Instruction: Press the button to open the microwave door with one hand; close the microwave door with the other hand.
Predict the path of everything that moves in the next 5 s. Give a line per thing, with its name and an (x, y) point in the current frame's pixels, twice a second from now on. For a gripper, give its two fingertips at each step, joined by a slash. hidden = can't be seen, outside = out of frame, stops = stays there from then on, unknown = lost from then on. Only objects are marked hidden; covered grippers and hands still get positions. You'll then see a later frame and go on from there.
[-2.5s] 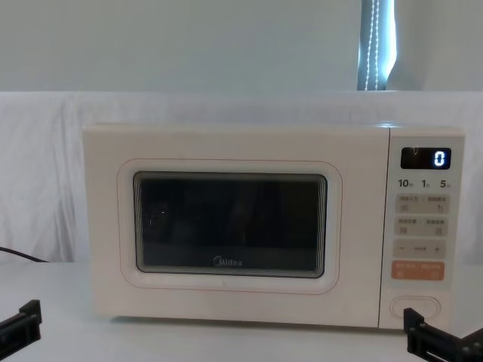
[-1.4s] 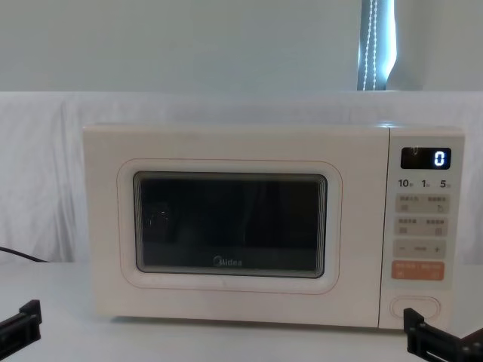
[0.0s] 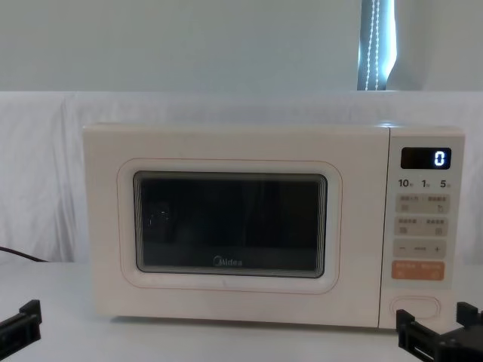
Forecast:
robot's right gripper: (397, 304)/(456, 300) (404, 303)/(428, 301) (403, 300)/(405, 299) (399, 302)/(401, 301) (403, 304)/(405, 304) (403, 299)/(405, 298) (409, 298)/(411, 297) (414, 297)/(416, 297) stops

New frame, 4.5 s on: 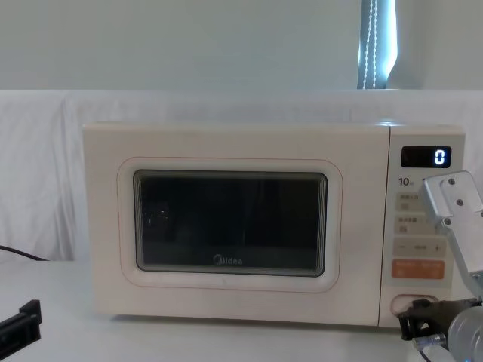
cream microwave door with dark window: (236, 225) (237, 227) (237, 229) (208, 239) (157, 252) (115, 254) stops
robot's right gripper: (413, 297)/(415, 297) (413, 295)/(415, 294) (411, 293)/(413, 293) (410, 292)/(412, 292) (411, 291)/(413, 290) (416, 304)/(418, 304) (417, 296)/(419, 295) (476, 276)/outside outside outside outside

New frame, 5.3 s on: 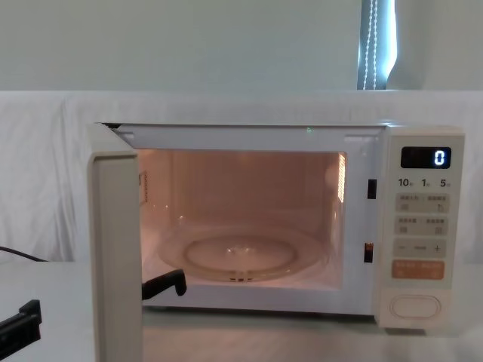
cream microwave door with dark window: (115, 254) (115, 254) (115, 254) (115, 254) (115, 254) (117, 254) (122, 254) (127, 254) (157, 253) (192, 252) (219, 248)
robot's left gripper: outside/(31, 305) outside/(31, 305) outside/(15, 305) outside outside outside (39, 214)/(41, 214) (86, 182)/(88, 181) (122, 182)/(123, 182) (164, 169)/(166, 169) (203, 172)/(205, 172)

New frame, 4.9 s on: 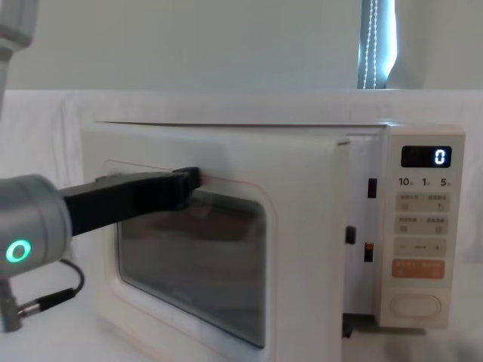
cream microwave door with dark window: (216, 249) (232, 242) (237, 236) (239, 231) (239, 228) (239, 226) stops
robot's left gripper: (193, 175)/(195, 174) (236, 163)/(238, 163) (249, 163)/(250, 163) (251, 156)/(253, 156) (263, 152)/(265, 152) (269, 148)/(270, 148) (271, 147)/(273, 147) (272, 151)/(273, 151) (261, 151)/(263, 151) (217, 147)/(218, 147) (154, 170)/(174, 169)

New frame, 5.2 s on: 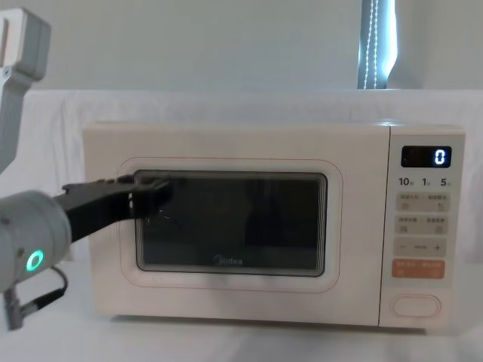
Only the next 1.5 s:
robot's left gripper: (134, 181)/(166, 181) (86, 229)/(146, 231) (52, 275)/(115, 276) (36, 284)/(101, 284)

